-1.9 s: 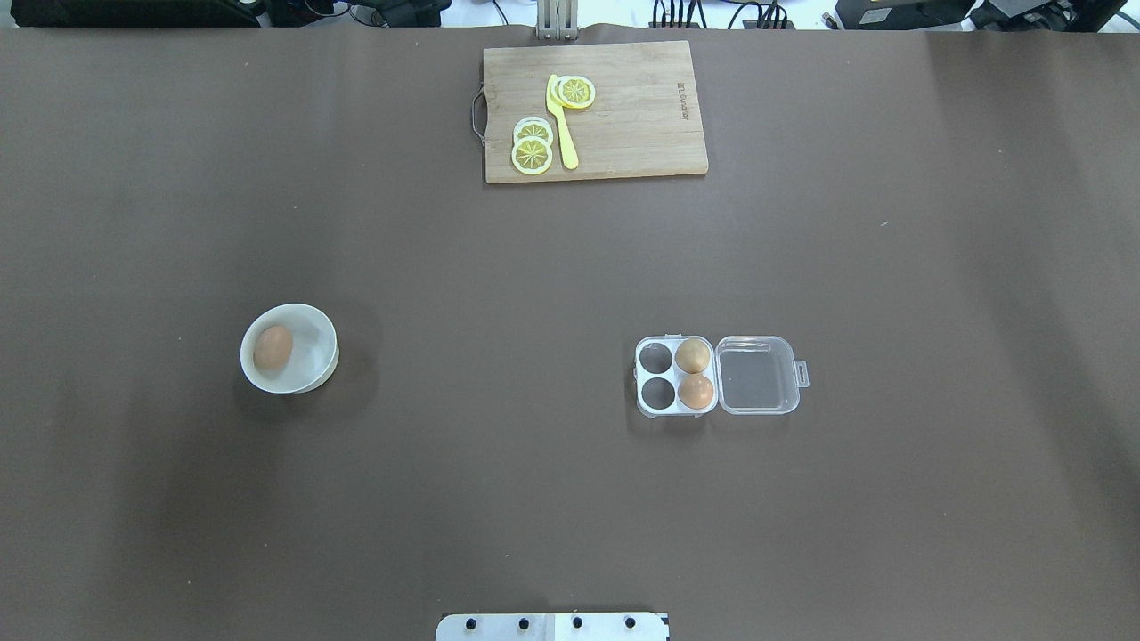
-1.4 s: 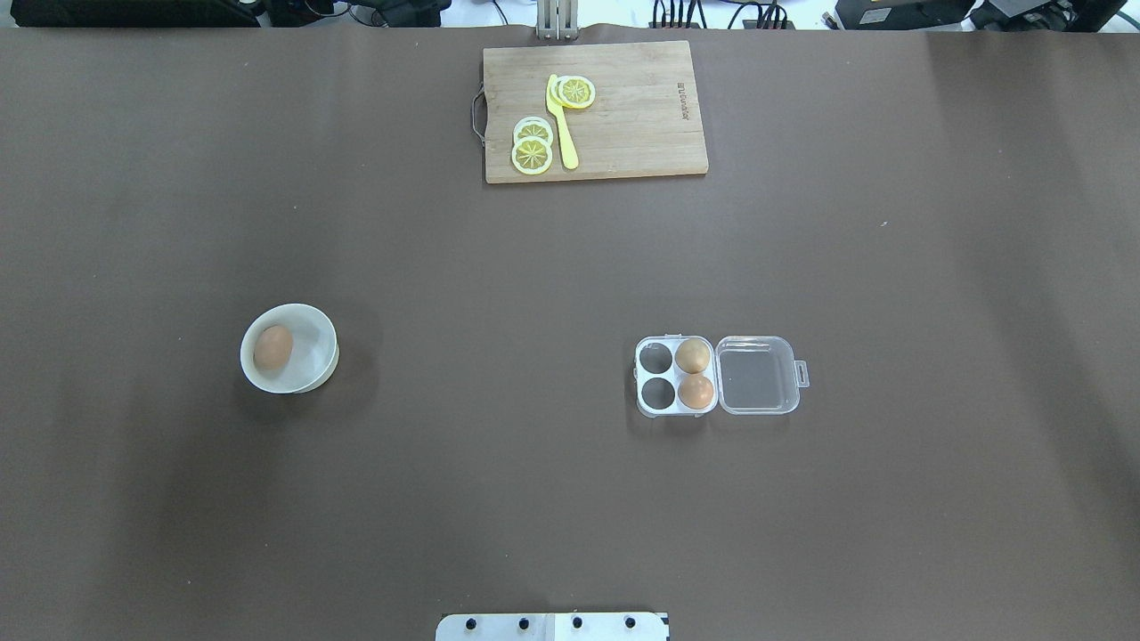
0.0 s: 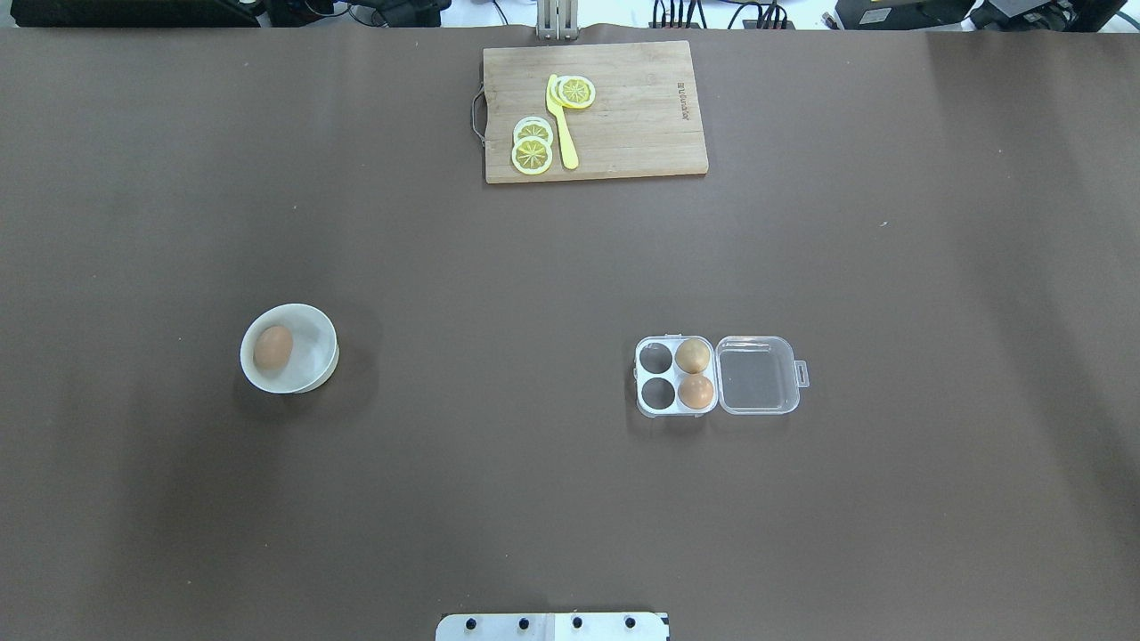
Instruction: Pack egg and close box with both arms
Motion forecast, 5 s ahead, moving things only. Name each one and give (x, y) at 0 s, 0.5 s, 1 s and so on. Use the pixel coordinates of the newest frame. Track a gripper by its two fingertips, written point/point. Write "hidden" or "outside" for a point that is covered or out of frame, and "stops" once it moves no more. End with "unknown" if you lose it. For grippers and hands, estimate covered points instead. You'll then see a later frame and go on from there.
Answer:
robot's left gripper: outside outside outside outside outside outside outside outside/(50, 210) (125, 260)/(198, 260) (209, 299)/(279, 304) (238, 312)/(304, 319)

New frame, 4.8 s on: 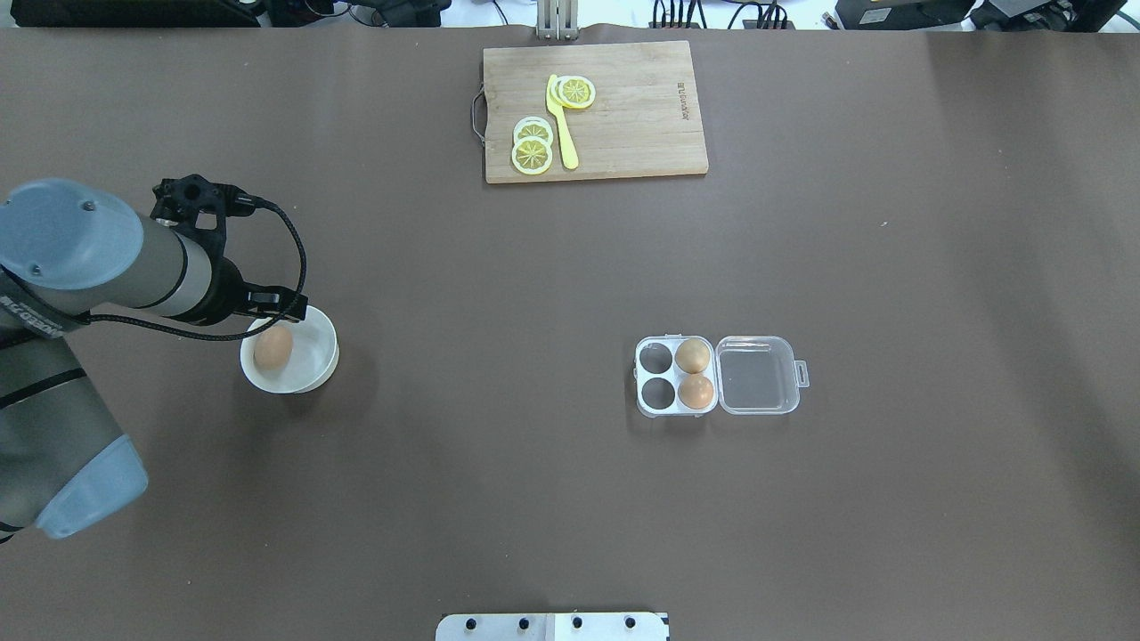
robot's left gripper: (231, 307)/(299, 315) (251, 320)/(306, 328) (255, 332)/(309, 340) (258, 339)/(312, 347) (264, 339)/(317, 347) (261, 341)/(314, 349) (260, 342)/(314, 350) (263, 347)/(316, 356) (267, 350)/(317, 358) (275, 353)/(310, 358) (276, 352)/(310, 357)

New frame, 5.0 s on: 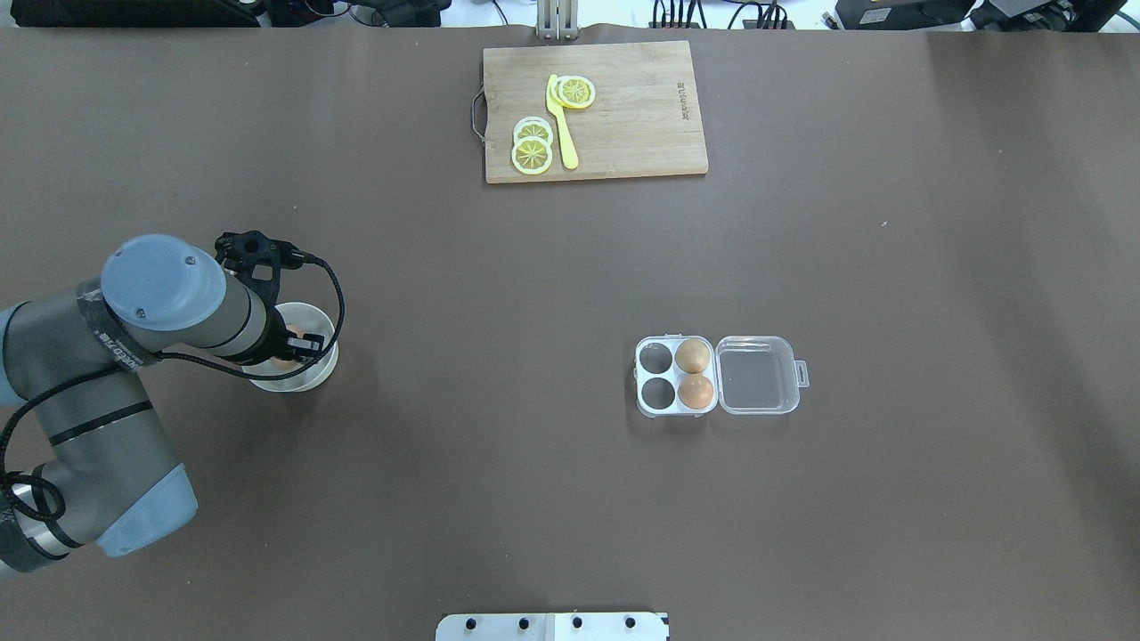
brown egg: (285, 349) (284, 335) (284, 320) (324, 306) (403, 291) (495, 327) (559, 358) (592, 351) (615, 332) (638, 314) (650, 310)
robot's left gripper: (277, 352)/(310, 357) (267, 353)/(301, 358) (254, 337)/(289, 341) (313, 299)/(347, 296) (387, 277)/(418, 269) (495, 342)/(528, 340) (550, 372)/(582, 370) (605, 363)/(639, 361) (614, 331)/(648, 329) (637, 312)/(671, 310) (644, 315)/(679, 313)

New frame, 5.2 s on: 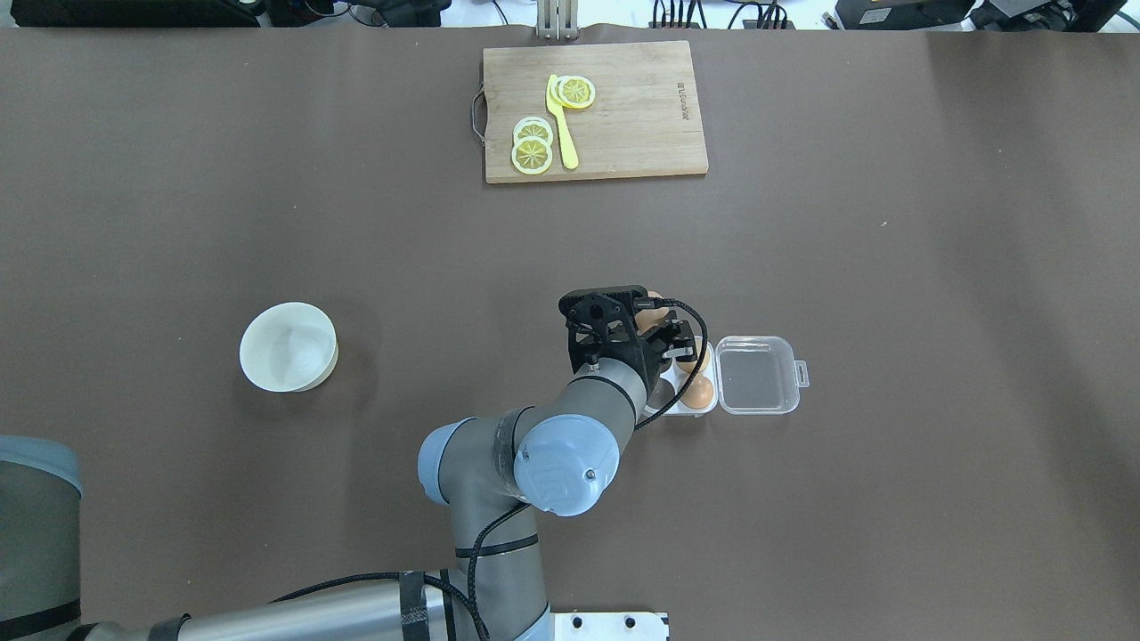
brown egg: (652, 313) (655, 321) (661, 335) (664, 333) (662, 321) (660, 317) (657, 319) (657, 320) hidden hidden (655, 358)
robot's left gripper: (643, 319)/(676, 317) (645, 327)/(678, 325) (653, 340)/(687, 339) (656, 339)/(690, 338) (654, 328)/(689, 327) (651, 324)/(685, 322) (649, 326)/(683, 324) (648, 327)/(684, 325) (646, 327)/(687, 326) (653, 315)/(695, 312) (626, 256)/(684, 248)

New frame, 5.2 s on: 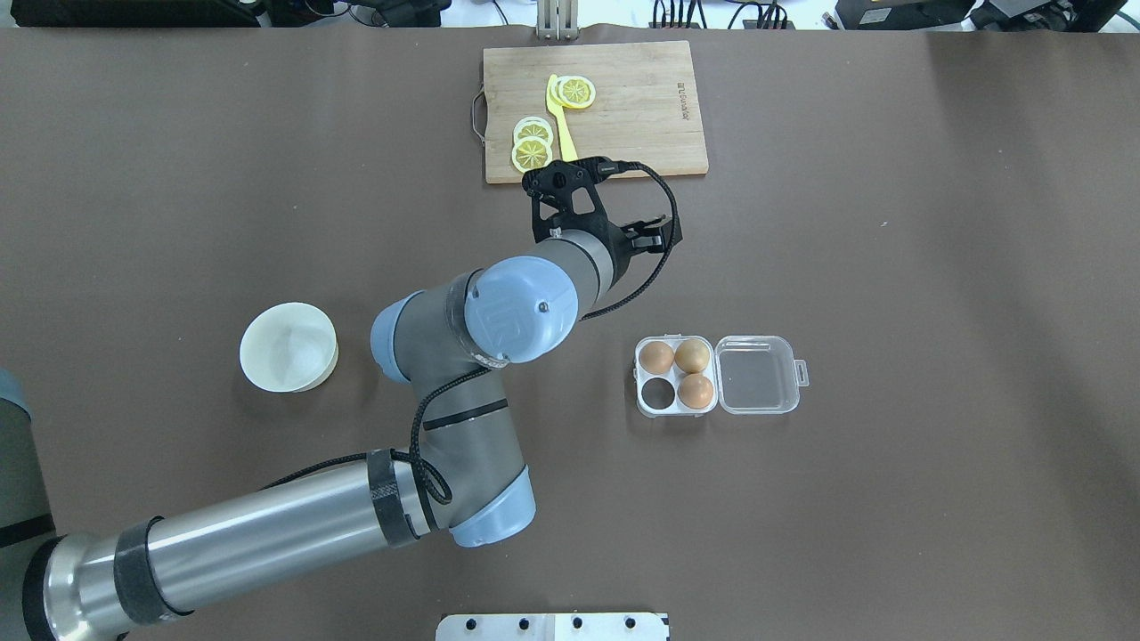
robot's left gripper: (594, 232)/(661, 221) (537, 261)/(595, 252) (566, 298)/(580, 295) (586, 332)/(586, 332) (597, 333)/(597, 333) stops
robot's right gripper: outside (1118, 197)/outside (1086, 188)/outside (1036, 175)/(1091, 175) (944, 182)/(999, 190) (866, 221)/(921, 237) (845, 263)/(891, 277) (825, 299)/(861, 319) (797, 330)/(833, 351) (785, 347)/(822, 368) (780, 357)/(816, 376)

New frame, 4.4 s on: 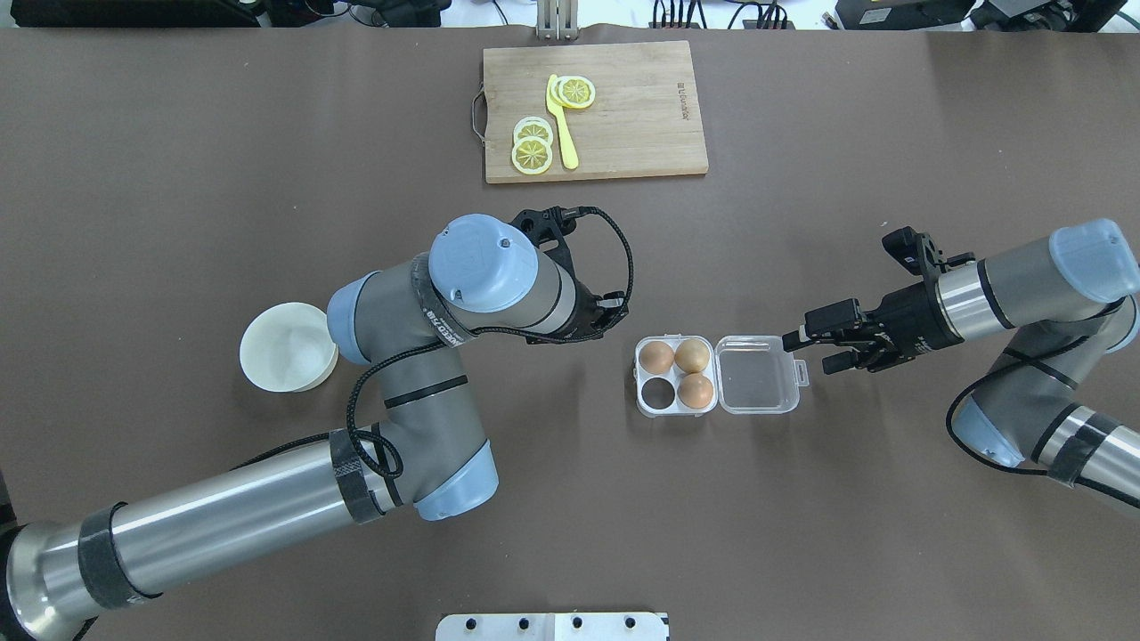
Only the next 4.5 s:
robot's right gripper: (784, 346)/(821, 367) (782, 355)/(818, 375) (778, 363)/(810, 380) (783, 367)/(813, 382) (784, 373)/(808, 385) (783, 373)/(805, 384) (787, 374)/(800, 380) (791, 368)/(804, 375) stops

